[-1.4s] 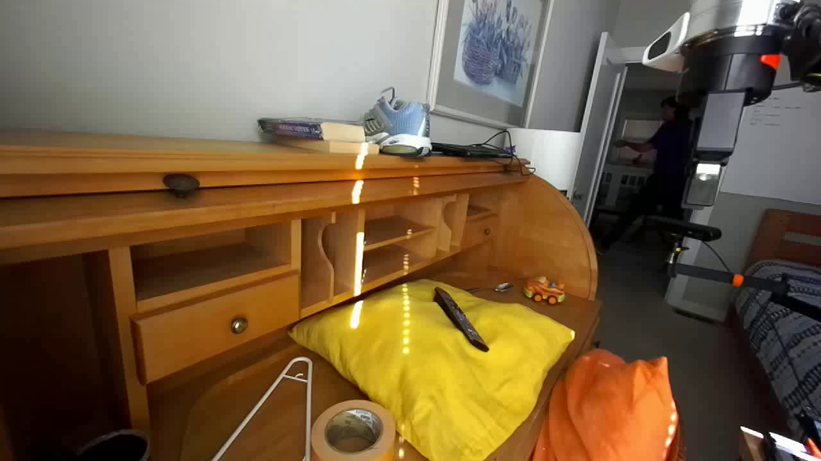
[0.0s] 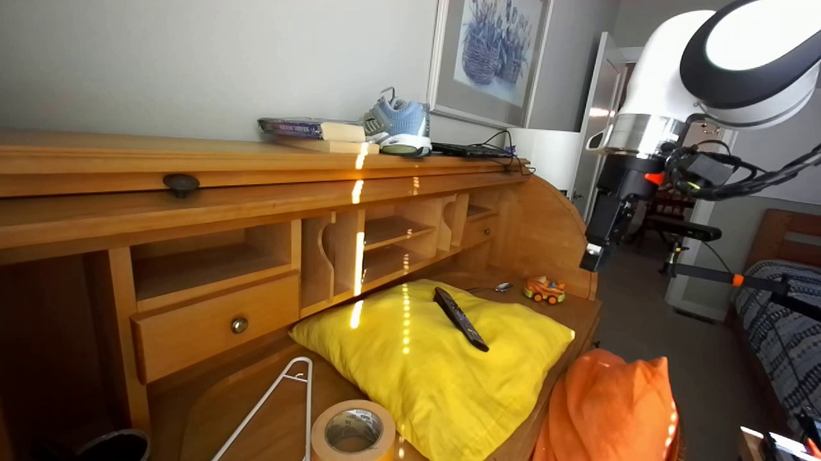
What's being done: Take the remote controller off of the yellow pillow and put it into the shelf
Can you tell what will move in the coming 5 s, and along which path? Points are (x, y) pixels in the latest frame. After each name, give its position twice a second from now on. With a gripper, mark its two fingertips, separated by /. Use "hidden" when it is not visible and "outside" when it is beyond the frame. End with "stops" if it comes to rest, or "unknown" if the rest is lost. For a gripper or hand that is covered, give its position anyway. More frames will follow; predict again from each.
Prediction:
black remote controller: (460, 319) (460, 319) (460, 319) (460, 319) (460, 319) (460, 319) (460, 319) (456, 320) (447, 316) (444, 310) (443, 306)
gripper: (601, 265)/(589, 270) (564, 285)/(552, 297) (551, 304)/(535, 317) (547, 303)/(529, 314) (529, 312)/(507, 318) (503, 320)/(480, 325) (485, 332)/(460, 336) (469, 336)/(450, 339) (464, 333)/(446, 336) (455, 332)/(450, 333) (454, 326)/(449, 327)

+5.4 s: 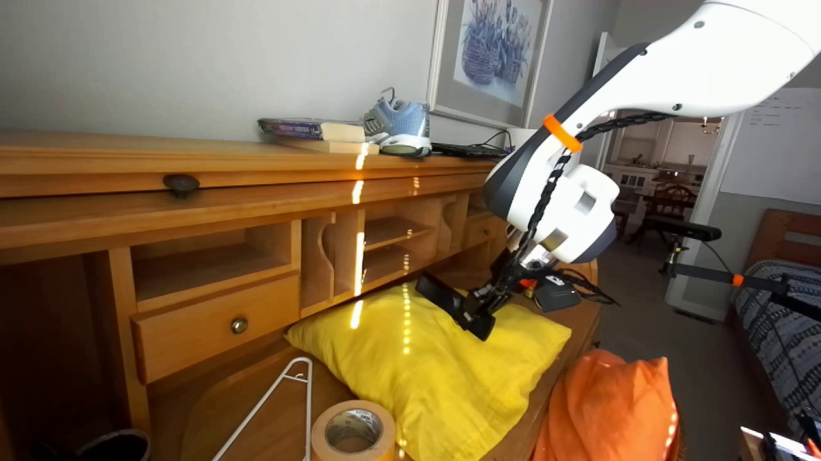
black remote controller: (454, 306) (467, 298) (461, 282) (464, 281) (471, 288) (474, 302) (472, 306) (462, 293) (455, 278) (449, 267) (441, 263)
gripper: (467, 326)/(462, 327) (483, 317)/(480, 320) (481, 302)/(478, 306) (483, 292)/(481, 298) (494, 301)/(490, 311) (505, 322)/(504, 328) (501, 318)/(499, 324) (491, 308)/(489, 314) (485, 288)/(484, 294) (482, 275)/(481, 281) (472, 266)/(471, 272)

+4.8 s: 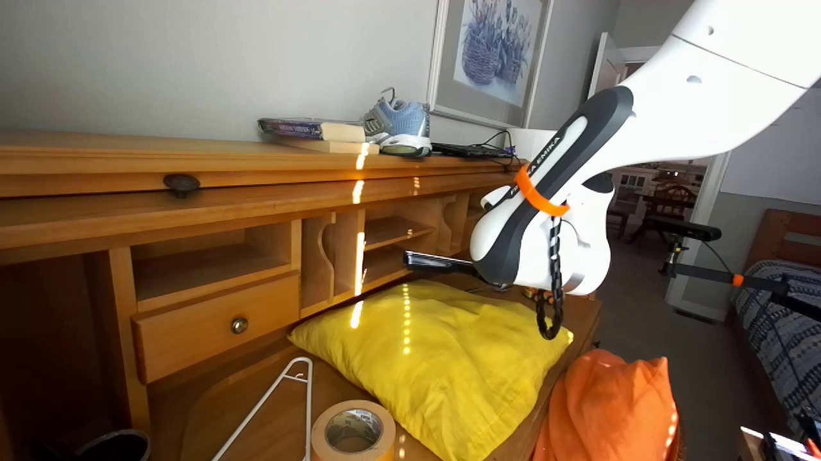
black remote controller: (445, 264) (435, 262) (425, 260) (415, 258) (409, 259) (404, 259) (398, 260) (393, 260) stops
gripper: (476, 270)/(476, 276) (464, 260)/(464, 267) (455, 258)/(455, 264) (443, 255)/(444, 261) (438, 258)/(439, 264) (430, 259)/(430, 265) (421, 258)/(421, 264) (415, 257)/(415, 263) (412, 255)/(412, 262) stops

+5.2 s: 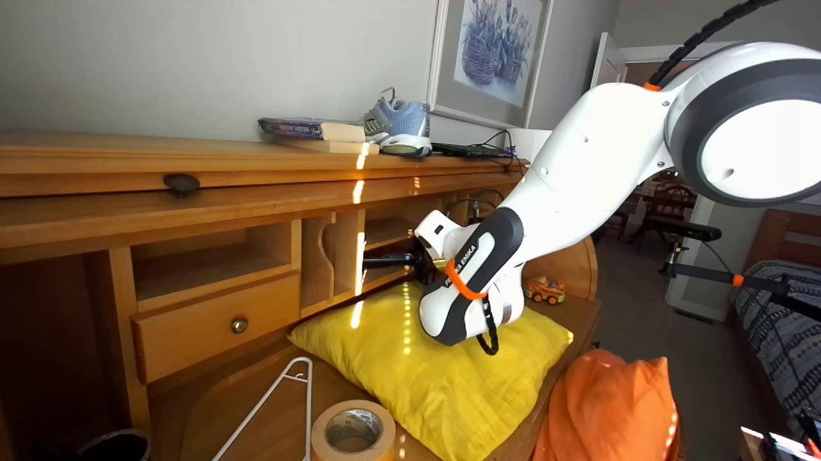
gripper: (409, 252)/(409, 263) (408, 252)/(408, 263) (406, 249)/(405, 264) (409, 242)/(405, 273) (409, 251)/(404, 277) (410, 249)/(404, 282) (419, 246)/(410, 282) (430, 248)/(419, 284) (433, 267)/(426, 283) (419, 283)/(418, 284) (423, 278)/(423, 278)

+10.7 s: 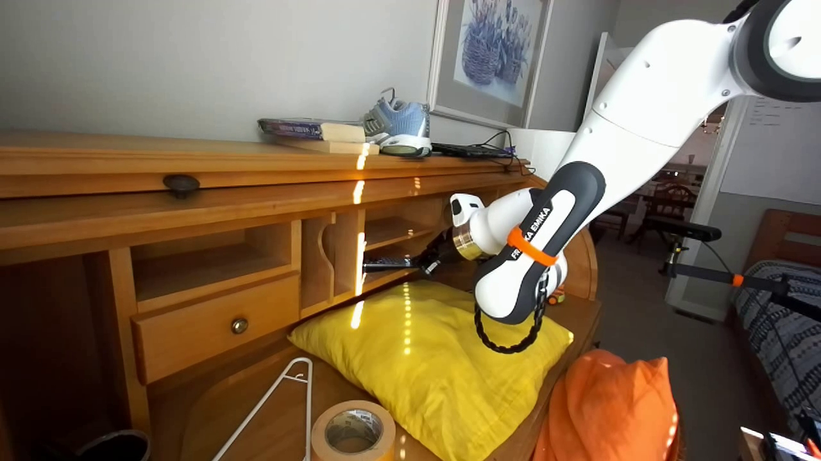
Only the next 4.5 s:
gripper: (414, 263)/(414, 263) (413, 260)/(413, 260) (408, 257)/(408, 258) (408, 255)/(408, 256) (421, 258)/(421, 258) (450, 274)/(450, 274) (490, 282)/(490, 282) (523, 284)/(516, 286) (540, 277)/(522, 283) (549, 278)/(527, 285)

